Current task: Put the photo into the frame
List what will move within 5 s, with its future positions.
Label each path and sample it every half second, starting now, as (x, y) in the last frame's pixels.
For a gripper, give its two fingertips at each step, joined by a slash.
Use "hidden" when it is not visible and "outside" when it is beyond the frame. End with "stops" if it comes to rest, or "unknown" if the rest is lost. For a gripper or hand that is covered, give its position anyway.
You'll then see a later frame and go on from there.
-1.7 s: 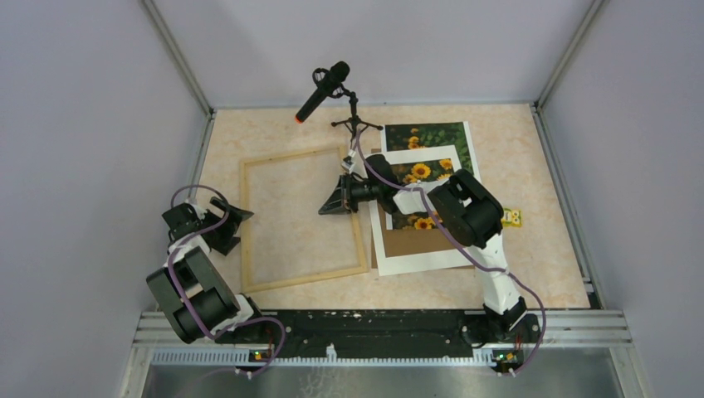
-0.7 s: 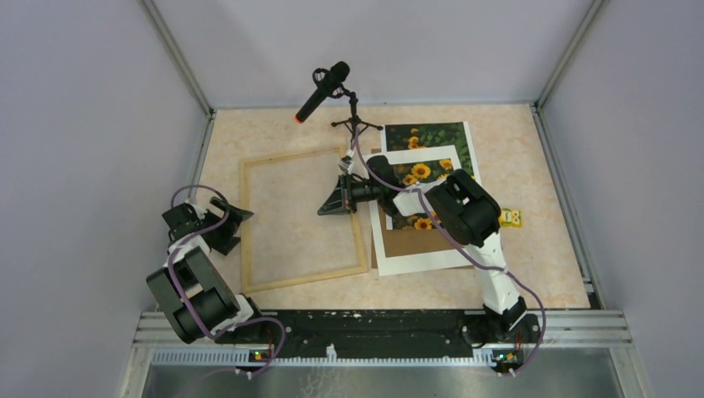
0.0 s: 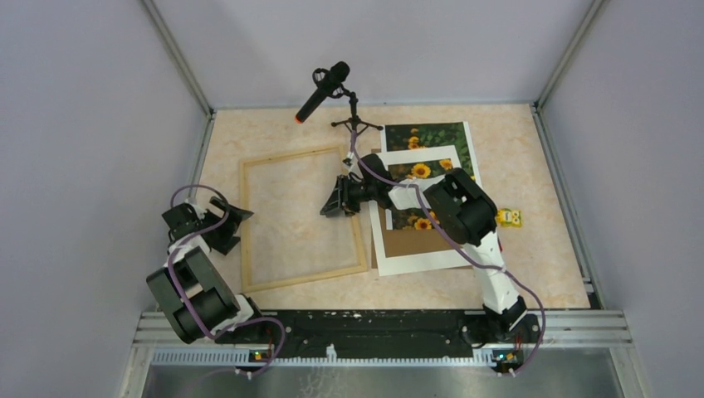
clear plastic sheet: (298, 215) (298, 215) (297, 215) (296, 213) (295, 211) (294, 209) (287, 201) (290, 204) (294, 210) stops
robot's left gripper: (241, 236)/(252, 213) (239, 236)/(250, 212) (240, 236)/(251, 212) (240, 236)/(251, 212) (240, 235)/(251, 212) (235, 228)/(246, 205) (215, 198)/(230, 174) (221, 161)/(241, 140) (235, 163)/(256, 144) stops
robot's right gripper: (320, 213)/(324, 215) (321, 213)/(321, 213) (318, 210)/(318, 210) (315, 206)/(315, 206) (313, 204)/(313, 204) (311, 199)/(311, 199) (295, 187)/(295, 188) (278, 184)/(278, 184) (310, 201)/(310, 202) (315, 207)/(315, 207) (318, 210)/(318, 210)

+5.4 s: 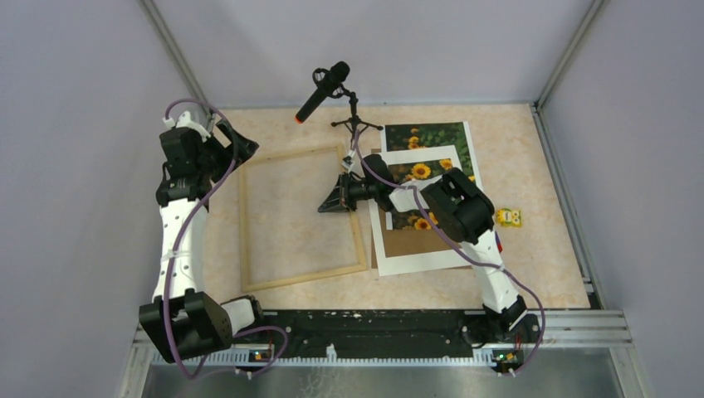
robot's left gripper: (234, 161)/(256, 144) (234, 162)/(256, 145) (235, 163)/(257, 146) (234, 163)/(257, 146) (234, 163)/(257, 146) (234, 163)/(257, 146) (236, 166)/(258, 149) (243, 168)/(265, 152) (257, 170)/(281, 157) (270, 171)/(297, 164) (297, 185)/(320, 181)
robot's right gripper: (318, 209)/(318, 209) (319, 209)/(319, 209) (320, 210)/(321, 210) (320, 211)/(320, 211) (320, 212)/(320, 212) (319, 210)/(319, 210) (321, 213)/(323, 214) (319, 206)/(329, 209) (325, 203)/(344, 206) (345, 207)/(367, 205) (379, 196)/(403, 193)

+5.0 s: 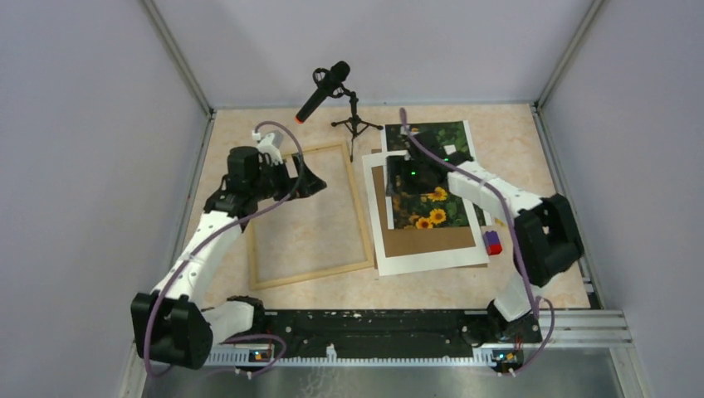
white mat border: (421, 208) (421, 208) (421, 208) (421, 208) (421, 208) (421, 208) (420, 206) (418, 198) (417, 191) stops
robot's left gripper: (304, 188)/(326, 184) (393, 222)/(416, 223) (392, 226)/(415, 227) (380, 233)/(404, 235) (377, 238)/(400, 241) stops
robot's right gripper: (388, 193)/(412, 191) (455, 202)/(479, 214) (464, 198)/(484, 211) (455, 212)/(478, 223) (452, 236)/(475, 248) (477, 241)/(495, 262) (475, 237)/(492, 258) (466, 224)/(480, 242) (469, 202)/(476, 222) (478, 195)/(479, 217) (485, 186)/(480, 206)

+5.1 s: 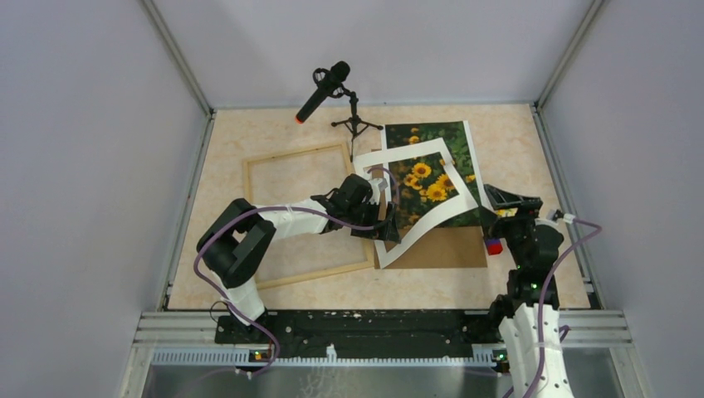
white mat border: (416, 190) (414, 189) (412, 187) (416, 189) (420, 191) (423, 201) (426, 211) stops
robot's right gripper: (487, 185)/(481, 205) (483, 191)/(480, 208) (469, 183)/(472, 199) (452, 192)/(465, 205) (455, 188)/(473, 198) (455, 187)/(482, 196) (451, 219)/(476, 233) (460, 222)/(487, 236) (456, 214)/(480, 227) (453, 210)/(477, 224) (458, 216)/(483, 228)

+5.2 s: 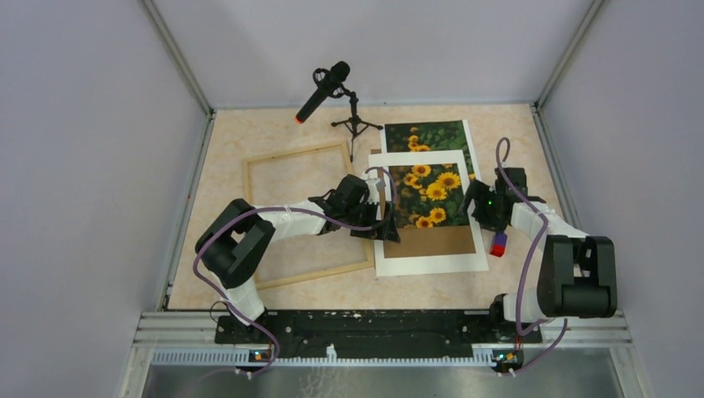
white mat border: (426, 211) (425, 210) (425, 209) (423, 207) (421, 205) (419, 203) (418, 201) (416, 202) (410, 211) (406, 215) (406, 215)
robot's left gripper: (377, 238)/(399, 241) (377, 238)/(399, 241) (377, 238)/(399, 241) (377, 238)/(399, 241) (377, 238)/(399, 241) (377, 238)/(399, 241) (377, 238)/(399, 241) (376, 241)/(397, 246) (372, 239)/(394, 247) (363, 251)/(386, 257) (337, 205)/(359, 196)
robot's right gripper: (457, 213)/(482, 225) (453, 206)/(475, 218) (459, 210)/(474, 218) (465, 217)/(469, 220) (462, 209)/(473, 214) (458, 199)/(470, 204) (447, 200)/(457, 206) (449, 214)/(460, 221) (450, 219)/(462, 227) stops

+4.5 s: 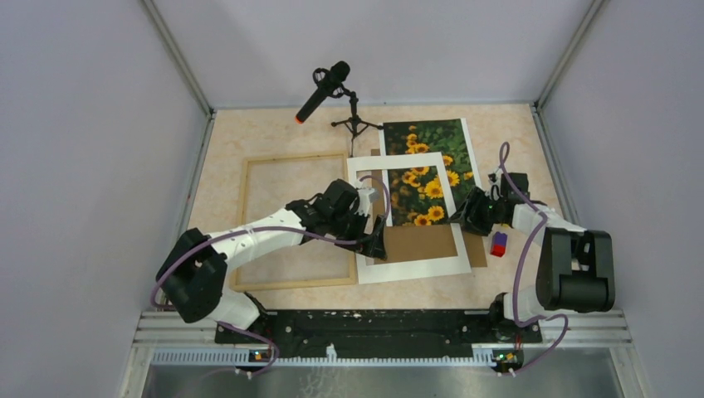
robot's left gripper: (363, 250)/(386, 257) (337, 207)/(360, 199) (354, 190)/(376, 188) (351, 197)/(368, 203) (344, 198)/(357, 204) (349, 200)/(350, 201) (329, 193)/(353, 202) (318, 218)/(341, 212) (337, 213)/(359, 205) (338, 215)/(353, 211) (342, 212)/(350, 210)
robot's right gripper: (450, 220)/(462, 228) (448, 223)/(460, 230) (447, 222)/(458, 230) (446, 221)/(457, 228) (445, 220)/(456, 227) (446, 221)/(457, 228) (431, 208)/(451, 214) (362, 220)/(377, 225) (375, 216)/(390, 219) (380, 221)/(396, 224) (367, 236)/(386, 235)

